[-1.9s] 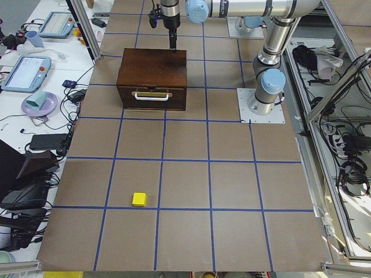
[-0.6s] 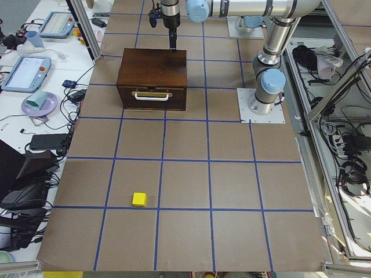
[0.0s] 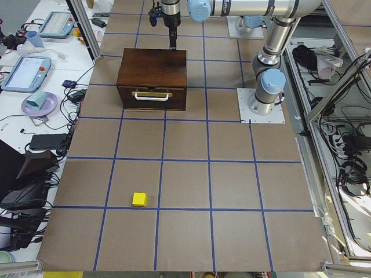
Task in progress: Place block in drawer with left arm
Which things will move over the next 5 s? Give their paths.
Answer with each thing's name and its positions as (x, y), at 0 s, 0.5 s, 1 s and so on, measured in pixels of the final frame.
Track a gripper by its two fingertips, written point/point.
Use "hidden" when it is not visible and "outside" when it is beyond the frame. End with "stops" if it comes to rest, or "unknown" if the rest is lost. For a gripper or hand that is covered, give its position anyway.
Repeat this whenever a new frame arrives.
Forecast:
robot's left gripper: (174, 52)/(174, 40) (173, 52)/(173, 40) (173, 52)/(173, 40) (172, 55)/(171, 44) (166, 62)/(165, 50) (159, 72)/(157, 59) (154, 85)/(153, 71) (151, 102)/(152, 86) (147, 110)/(150, 94) (147, 112)/(150, 97) (147, 114)/(150, 98)

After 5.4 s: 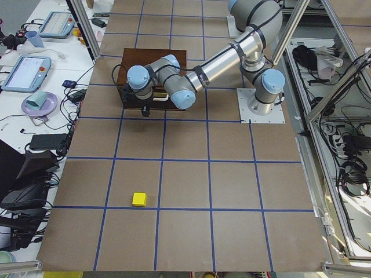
robot's left gripper: (148, 114)/(150, 97) (150, 114)/(150, 98) (152, 114)/(151, 98) (151, 115)/(151, 99) (151, 116)/(151, 100) (152, 116)/(151, 100) (151, 117)/(151, 101) (150, 117)/(151, 102) (149, 120)/(151, 104) stops

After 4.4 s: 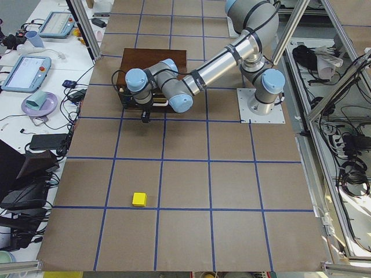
wooden drawer with white handle: (152, 91) (152, 92) (152, 93) (152, 94) (151, 95) (151, 96) (151, 98) (151, 98) stops
robot's left gripper: (148, 121)/(151, 105) (148, 121)/(151, 106) (148, 122)/(152, 107) (148, 124)/(152, 109) (145, 126)/(149, 110) (143, 127)/(148, 111) (143, 128)/(147, 113) (141, 130)/(146, 115) (140, 131)/(145, 115) stops

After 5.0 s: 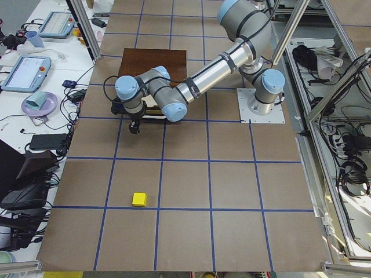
robot's left gripper: (138, 132)/(144, 116) (136, 133)/(142, 117) (136, 134)/(143, 119) (135, 137)/(142, 121) (134, 138)/(141, 122) (134, 135)/(141, 119) (130, 144)/(137, 128) (130, 163)/(135, 144) (132, 184)/(137, 165) (132, 199)/(137, 180) (133, 206)/(137, 186)

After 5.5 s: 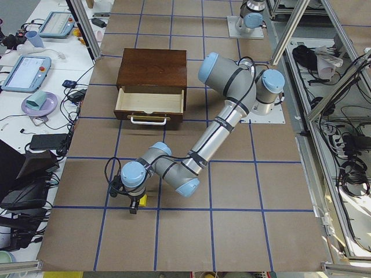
yellow block: (139, 199) (138, 199) (138, 199) (138, 182) (138, 147) (138, 112) (141, 102) (144, 100) (146, 100) (147, 102) (147, 104)
robot's left gripper: (136, 209)/(140, 190) (137, 209)/(141, 192) (137, 206)/(139, 195) (135, 192)/(138, 181) (135, 156)/(137, 145) (136, 118)/(137, 108) (141, 98)/(142, 89) (145, 101)/(145, 92) (146, 108)/(147, 99) (147, 109)/(148, 101) (147, 110)/(148, 97)

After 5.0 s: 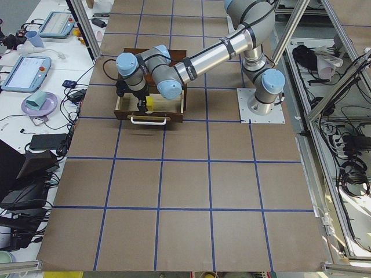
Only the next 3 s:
robot's left gripper: (147, 110)/(148, 98) (146, 108)/(148, 92) (143, 94)/(144, 79) (147, 63)/(147, 50) (150, 54)/(151, 42) (159, 52)/(159, 40) (170, 54)/(170, 43)

